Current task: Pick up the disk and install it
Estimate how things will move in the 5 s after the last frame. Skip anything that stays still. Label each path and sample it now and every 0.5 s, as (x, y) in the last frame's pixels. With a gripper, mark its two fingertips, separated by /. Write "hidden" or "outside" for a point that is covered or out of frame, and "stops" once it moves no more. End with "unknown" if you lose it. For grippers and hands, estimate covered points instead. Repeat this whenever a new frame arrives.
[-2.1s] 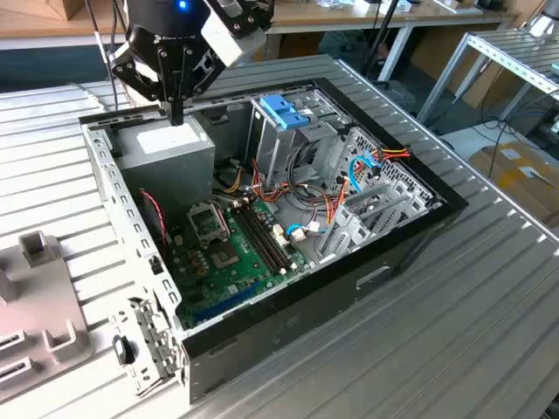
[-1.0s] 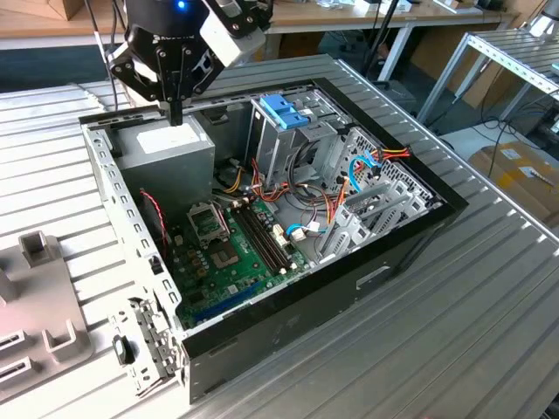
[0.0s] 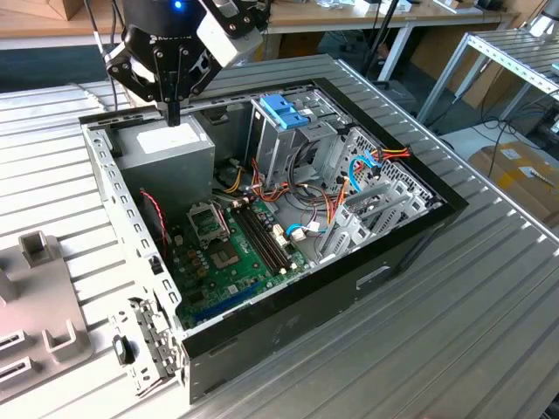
gripper: (176, 125)/(175, 126) (175, 126)/(175, 126) (172, 126)/(172, 126) (169, 127)/(168, 127) (167, 127)/(166, 127) (165, 128)/(164, 128) (163, 128)/(163, 128) (162, 128)/(162, 129) (160, 129)/(160, 129) stops

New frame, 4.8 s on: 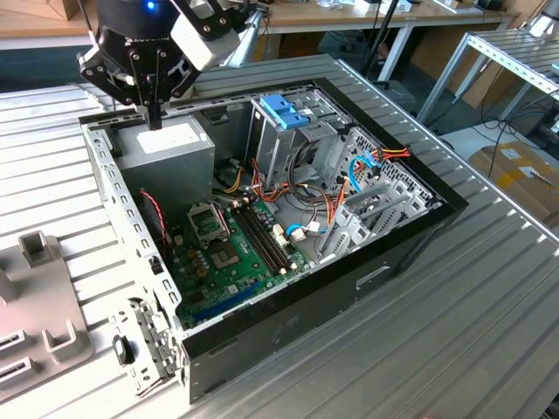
gripper: (158, 129)/(157, 129) (154, 130)/(154, 130) (151, 131)/(151, 131) (147, 132)/(147, 132) (145, 132)/(144, 132) (140, 133)/(139, 133) (136, 134)/(135, 134) (132, 135)/(132, 135) (128, 136)/(128, 136) (124, 137)/(124, 137) (120, 137)/(120, 138)

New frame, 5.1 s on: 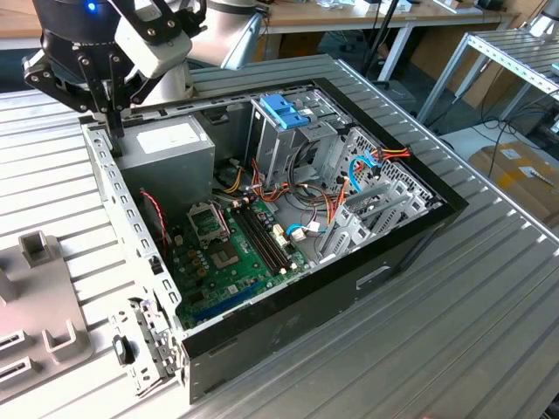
gripper: (119, 138)/(119, 138) (115, 139)/(114, 139) (111, 139)/(111, 140) (106, 141)/(105, 141) (102, 141)/(102, 141) (98, 142)/(98, 142) (93, 143)/(93, 143) (87, 145)/(86, 145) (80, 146)/(80, 146) (73, 148)/(73, 148) (67, 149)/(67, 149)

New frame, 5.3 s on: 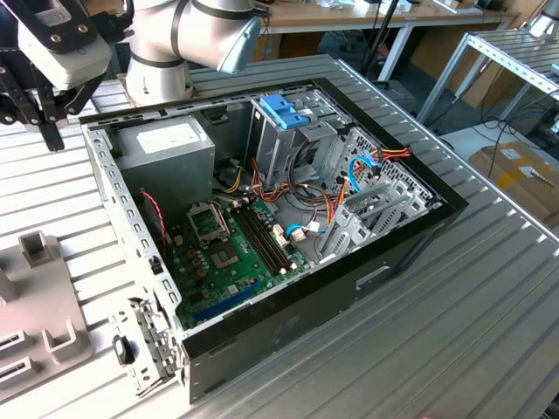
gripper: (60, 151)/(60, 151) (54, 152)/(53, 152) (48, 153)/(47, 153) (40, 155)/(39, 155) (30, 157)/(29, 157) (20, 160)/(19, 160) (10, 162)/(9, 162) (2, 164)/(2, 164) outside outside outside

